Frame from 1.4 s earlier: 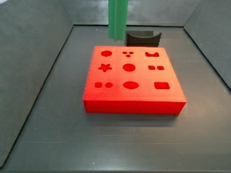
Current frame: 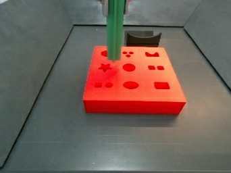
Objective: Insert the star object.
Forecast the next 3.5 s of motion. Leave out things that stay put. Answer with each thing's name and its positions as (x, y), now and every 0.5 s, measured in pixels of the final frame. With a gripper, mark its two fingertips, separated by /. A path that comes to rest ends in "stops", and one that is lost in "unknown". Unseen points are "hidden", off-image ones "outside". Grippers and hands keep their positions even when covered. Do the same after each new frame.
green star peg: (115, 26) (111, 30) (107, 34) (103, 38) (103, 38) (103, 38) (102, 40) (104, 41)
gripper: (123, 13)/(106, 14) (120, 16)/(103, 18) (113, 21)/(97, 23) (109, 26)/(93, 28) (109, 25)/(93, 28) (109, 26)/(93, 28) (108, 27)/(92, 30) (110, 29)/(94, 31)

